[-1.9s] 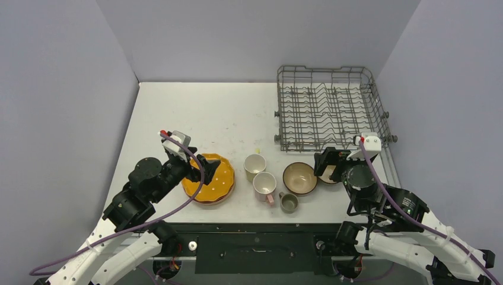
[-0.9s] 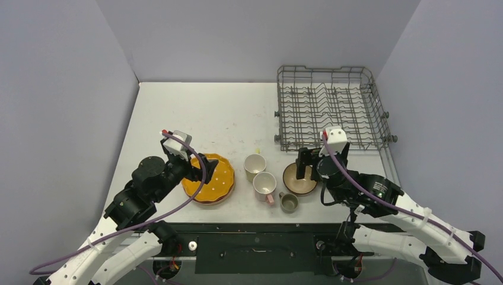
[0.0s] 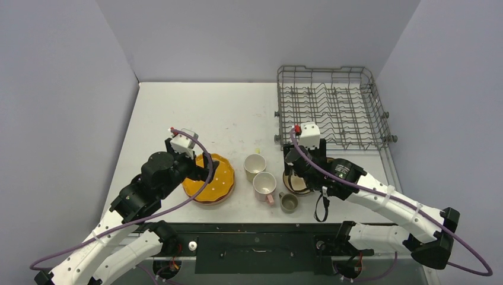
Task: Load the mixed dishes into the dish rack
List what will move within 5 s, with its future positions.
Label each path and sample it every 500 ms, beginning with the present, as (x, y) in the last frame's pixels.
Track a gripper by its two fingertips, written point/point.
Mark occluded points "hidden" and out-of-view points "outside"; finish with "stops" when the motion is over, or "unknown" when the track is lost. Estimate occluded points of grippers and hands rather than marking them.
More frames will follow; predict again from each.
grey wire dish rack: (332, 110) (332, 110) (332, 110) (332, 110) (332, 110) (332, 110) (331, 111) (326, 113) (319, 115) (305, 114) (291, 112)
robot's right gripper: (291, 160)/(309, 158) (286, 145)/(301, 145) (281, 131)/(293, 132) (280, 126)/(288, 127) (279, 125)/(284, 126) (279, 124)/(280, 124) (278, 124)/(278, 124) (271, 122)/(271, 122) (262, 122)/(262, 122) (249, 123)/(250, 123) (233, 125)/(234, 125)

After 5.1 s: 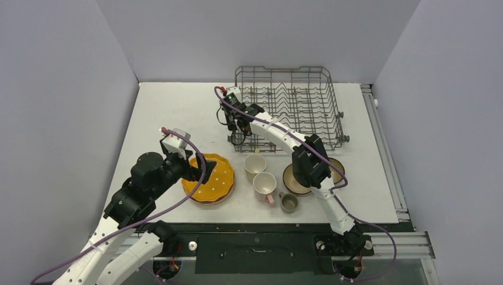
grey wire dish rack: (287, 111) (282, 110) (277, 110) stops
robot's left gripper: (194, 152)/(215, 161) (194, 152)/(215, 161) (193, 152)/(214, 160) (193, 152)/(215, 160) (194, 152)/(215, 159) (197, 152)/(218, 162) (206, 166)/(226, 174) (215, 181)/(234, 185) (217, 188)/(236, 190) (214, 191)/(232, 192) (211, 193)/(229, 195)
robot's right gripper: (231, 125)/(232, 125) (225, 122)/(226, 122) (221, 123)/(222, 122) (210, 117)/(220, 116) (223, 104)/(235, 103) (257, 119)/(273, 118) (292, 142)/(308, 142) (290, 164)/(304, 163) (276, 176)/(289, 173) (270, 176)/(279, 174) (269, 180)/(273, 179)

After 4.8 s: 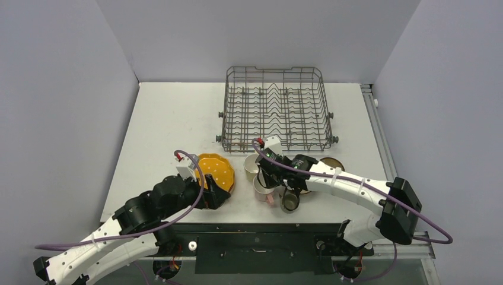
pink mug: (265, 186) (263, 187) (263, 189) (265, 192) (262, 188) (256, 172) (247, 161) (235, 163) (228, 163) stops
robot's left gripper: (211, 192)/(229, 194) (212, 195)/(230, 197) (214, 196)/(231, 198) (219, 194)/(234, 197) (225, 192)/(235, 196) (225, 182)/(228, 188) (225, 172)/(222, 181) (225, 162)/(218, 173) (228, 160)/(222, 169) (227, 155)/(221, 166) (225, 153)/(221, 164)
robot's right gripper: (269, 178)/(275, 177) (271, 181)/(271, 181) (273, 183)/(273, 183) (277, 187)/(277, 187) (273, 182)/(273, 182) (270, 166)/(270, 166) (261, 156)/(261, 156) (253, 155)/(253, 155) (242, 160)/(242, 160) stops

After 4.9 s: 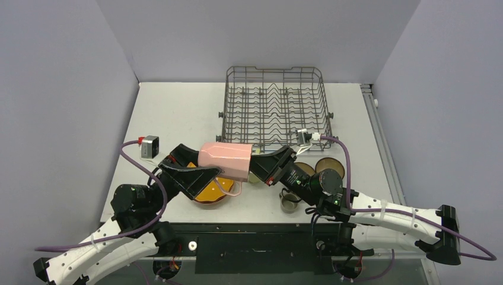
pink mug: (226, 162) (226, 162) (227, 162) (228, 162) (230, 162) (233, 159) (242, 150) (241, 131) (248, 114) (251, 102) (248, 95)
robot's left gripper: (226, 153)/(221, 165) (224, 151)/(219, 164) (225, 151)/(222, 162) (226, 151)/(223, 161) (225, 150)/(223, 161) (228, 147)/(228, 158) (232, 140)/(239, 148) (231, 122)/(244, 124) (236, 108)/(251, 108) (238, 93)/(255, 95) (239, 86)/(256, 88)
robot's right gripper: (240, 158)/(240, 158) (242, 158)/(242, 158) (242, 158)/(242, 158) (243, 158)/(243, 158) (250, 157)/(250, 157) (262, 158)/(262, 157) (275, 158)/(277, 158) (300, 158)/(304, 159) (305, 163)/(311, 163) (308, 166)/(315, 165) (303, 170)/(310, 168)

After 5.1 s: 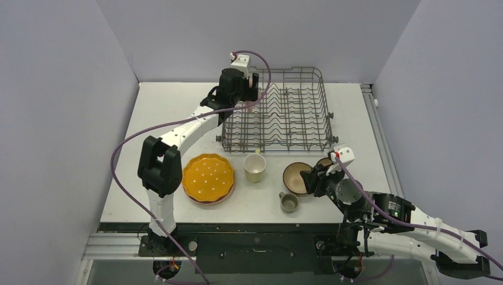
robot's left gripper: (239, 85)/(255, 87) (235, 82)/(251, 85) (234, 88)/(249, 91) (232, 89)/(247, 92) (232, 89)/(247, 91) (232, 91)/(247, 94) (231, 90)/(250, 92) (231, 84)/(251, 87) (228, 80)/(248, 83) (223, 82)/(245, 86) (218, 102)/(241, 104)
robot's right gripper: (300, 171)/(307, 169) (296, 175)/(302, 173) (289, 177)/(295, 175) (285, 177)/(292, 176) (285, 176)/(291, 174) (284, 176)/(291, 174) (284, 176)/(292, 174) (286, 177)/(295, 175) (287, 175)/(297, 173) (286, 175)/(298, 172) (279, 174)/(296, 171)

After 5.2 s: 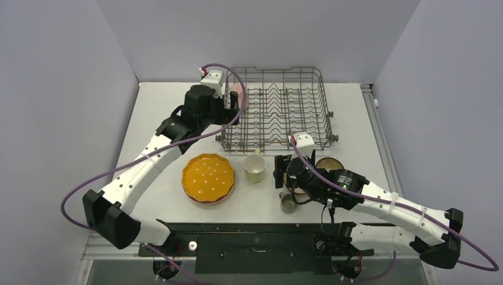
pale yellow-green mug: (255, 167) (255, 167) (255, 167) (255, 167) (254, 167) (250, 166) (257, 170) (264, 173) (265, 169) (262, 165) (250, 165)
robot's left gripper: (215, 108)/(238, 111) (213, 139)/(233, 141) (210, 158)/(229, 160) (209, 172)/(225, 174) (208, 174)/(224, 177) (208, 176)/(225, 179) (212, 177)/(228, 179) (216, 179)/(230, 179) (223, 178)/(232, 176) (227, 172)/(230, 170) (229, 165)/(224, 163)
robot's right gripper: (275, 173)/(292, 170) (267, 168)/(283, 165) (262, 160)/(274, 157) (259, 157)/(267, 155) (260, 158)/(265, 157) (259, 158)/(259, 158) (264, 164)/(265, 164) (272, 168)/(273, 168) (277, 166)/(277, 166) (278, 161)/(278, 161) (267, 163)/(267, 163)

